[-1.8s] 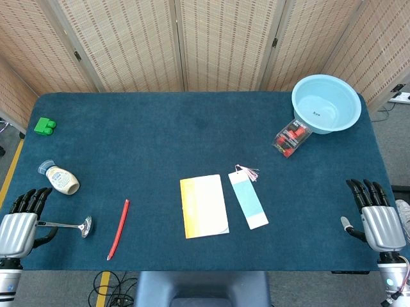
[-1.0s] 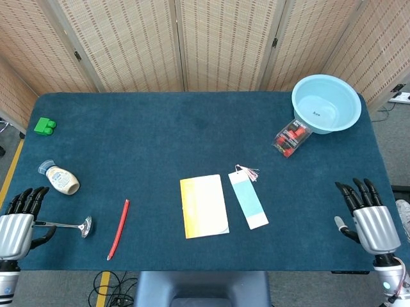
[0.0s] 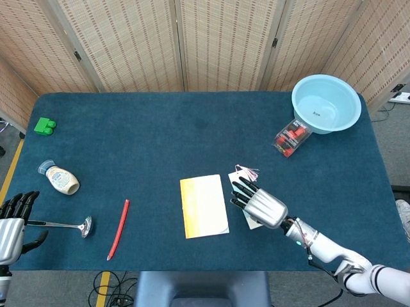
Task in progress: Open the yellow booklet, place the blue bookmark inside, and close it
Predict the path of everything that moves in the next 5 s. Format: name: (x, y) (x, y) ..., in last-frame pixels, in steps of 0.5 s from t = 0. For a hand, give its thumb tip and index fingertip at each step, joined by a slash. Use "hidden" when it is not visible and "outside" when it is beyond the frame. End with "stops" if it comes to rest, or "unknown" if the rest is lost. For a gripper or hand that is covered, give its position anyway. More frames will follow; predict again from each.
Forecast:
yellow and white booklet: (204, 207) (204, 207) (204, 207) (204, 207) (201, 205) (196, 202) (190, 199) (188, 196) (199, 195) (216, 198) (218, 201)
left robot hand: (47, 231)/(38, 191) (45, 232)/(36, 192) (44, 232)/(36, 192) (44, 232)/(35, 193) (43, 233)/(34, 194) (42, 233)/(33, 194) (40, 233)/(30, 194) (39, 231)/(28, 192) (42, 229)/(32, 190) (47, 228)/(37, 190) (45, 231)/(36, 192)
right robot hand: (244, 212)/(231, 201) (227, 215)/(215, 207) (224, 215)/(210, 208) (221, 215)/(207, 209) (218, 214)/(204, 210) (214, 213)/(202, 209) (209, 212)/(197, 206) (204, 209)/(193, 201) (214, 206)/(205, 196) (222, 209)/(214, 199) (197, 219)/(195, 202)

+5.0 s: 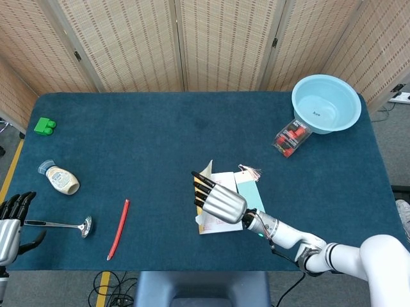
yellow and white booklet: (218, 201) (204, 196) (196, 195) (190, 195) stops
blue bookmark with tassel: (251, 200) (251, 200) (251, 200) (251, 200) (251, 200) (251, 200) (251, 200) (251, 200) (251, 200) (252, 200) (262, 199)
left robot hand: (45, 231)/(36, 192) (42, 235)/(32, 196) (41, 236)/(31, 197) (41, 237)/(31, 198) (45, 236)/(36, 197) (51, 235)/(44, 195) (51, 236)/(43, 196) (50, 236)/(41, 197) (50, 237)/(42, 198) stops
right robot hand: (197, 219)/(195, 202) (172, 210)/(167, 194) (160, 205)/(146, 192) (166, 199)/(147, 186) (211, 197)/(193, 184) (246, 209)/(234, 202) (247, 205)/(236, 198) (245, 200)/(235, 193) (244, 199)/(234, 192) (244, 198)/(235, 191) (256, 195)/(250, 188)

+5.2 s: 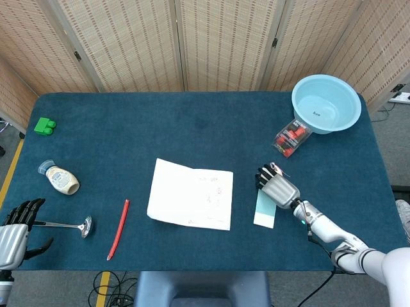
blue bookmark with tassel: (267, 198) (274, 200) (274, 200) (271, 198) (271, 198) (271, 198) (271, 198) (270, 198) (261, 193) (230, 195) (215, 193)
right robot hand: (263, 194)/(257, 186) (276, 204)/(264, 187) (277, 211)/(262, 195) (270, 207)/(255, 193) (272, 206)/(258, 193) (269, 205)/(257, 195) (268, 205)/(256, 196) (267, 205)/(256, 196) (260, 200)/(249, 191) (229, 205)/(217, 199) (214, 203)/(202, 198)

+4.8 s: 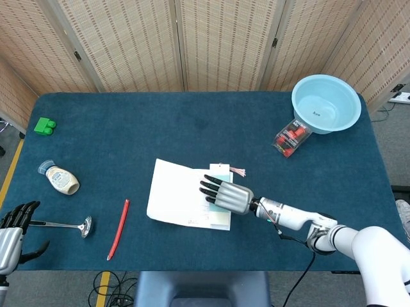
blue bookmark with tassel: (219, 194) (208, 192) (205, 196) (204, 198) (201, 198) stops
right robot hand: (218, 204)/(206, 199) (207, 202)/(195, 197) (204, 205)/(191, 201) (203, 206)/(190, 202) (200, 206)/(186, 202) (198, 207)/(183, 201) (198, 209)/(181, 201) (214, 225)/(199, 222) (209, 230)/(195, 230) (207, 229)/(194, 229) (202, 228)/(188, 226)

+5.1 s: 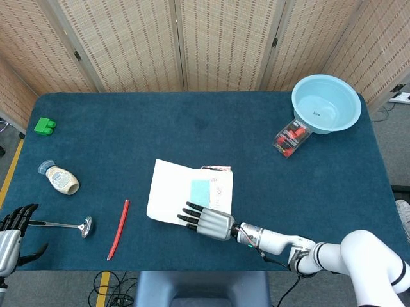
yellow and white booklet: (190, 195) (190, 194) (190, 193) (190, 193) (190, 193) (190, 193) (190, 193) (194, 193) (207, 195) (213, 196) (213, 197)
left robot hand: (47, 243)/(38, 205) (48, 243)/(39, 205) (48, 244)/(38, 205) (49, 243)/(40, 205) (59, 232)/(53, 193) (102, 204)/(110, 169) (129, 194)/(140, 162) (156, 193)/(170, 158) (185, 195)/(199, 157) (210, 203)/(224, 168) (202, 209)/(216, 174)
right robot hand: (201, 228)/(186, 226) (204, 227)/(191, 227) (203, 227)/(189, 225) (209, 215)/(194, 205) (228, 198)/(216, 185) (266, 194)/(250, 178) (281, 203)/(263, 183) (291, 205)/(273, 184) (294, 200)/(277, 180) (296, 200)/(279, 180) (296, 201)/(280, 183)

